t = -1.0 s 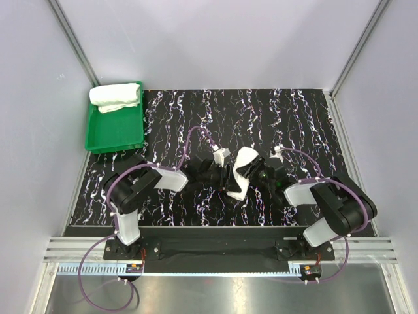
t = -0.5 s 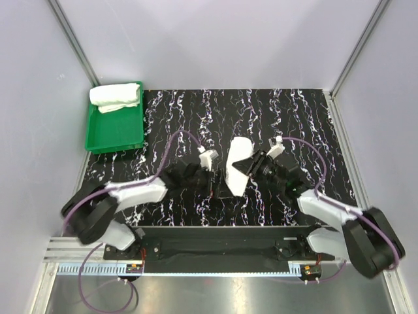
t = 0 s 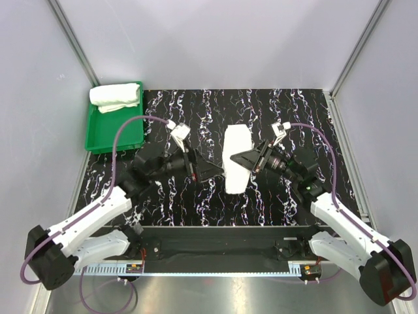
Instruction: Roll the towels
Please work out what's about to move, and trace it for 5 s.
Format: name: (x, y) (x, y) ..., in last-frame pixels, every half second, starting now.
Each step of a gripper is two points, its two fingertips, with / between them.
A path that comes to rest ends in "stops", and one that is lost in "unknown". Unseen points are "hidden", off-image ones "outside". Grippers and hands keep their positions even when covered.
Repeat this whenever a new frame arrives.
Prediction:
white rolled towel: (237, 158) (233, 159) (228, 161) (222, 163) (178, 137) (136, 124) (122, 122) (120, 121) (120, 113) (119, 111) (118, 115)
robot's left gripper: (213, 162)/(224, 169) (218, 155)/(226, 162) (225, 145)/(231, 151) (225, 146)/(227, 147) (175, 121)/(178, 120) (116, 111)/(118, 108) (97, 106)/(98, 102) (105, 120)/(105, 116) (106, 111)/(106, 108) (106, 116)/(106, 100) (97, 112)/(98, 94)
robot's right gripper: (232, 158)/(234, 157) (229, 159)/(229, 158) (221, 165)/(221, 164) (221, 166)/(221, 163) (228, 161)/(237, 159) (224, 169)/(234, 170) (215, 173)/(225, 175) (209, 178)/(219, 180) (208, 178)/(216, 182) (207, 176)/(214, 179) (215, 177)/(223, 178)

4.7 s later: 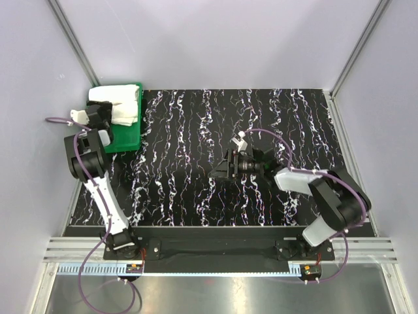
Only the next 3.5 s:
robot's left gripper: (104, 120)/(105, 102) (94, 110)/(97, 91) (109, 111)/(113, 93) (123, 101)/(125, 85) (118, 114)/(124, 96) (98, 131)/(118, 120) (107, 165)/(129, 158) (115, 157)/(136, 153)
robot's right gripper: (210, 176)/(217, 179) (222, 179)/(230, 179) (229, 185)/(238, 185) (224, 189)/(235, 190) (224, 187)/(234, 188) (232, 183)/(242, 182) (242, 184)/(252, 182) (249, 190)/(260, 188)

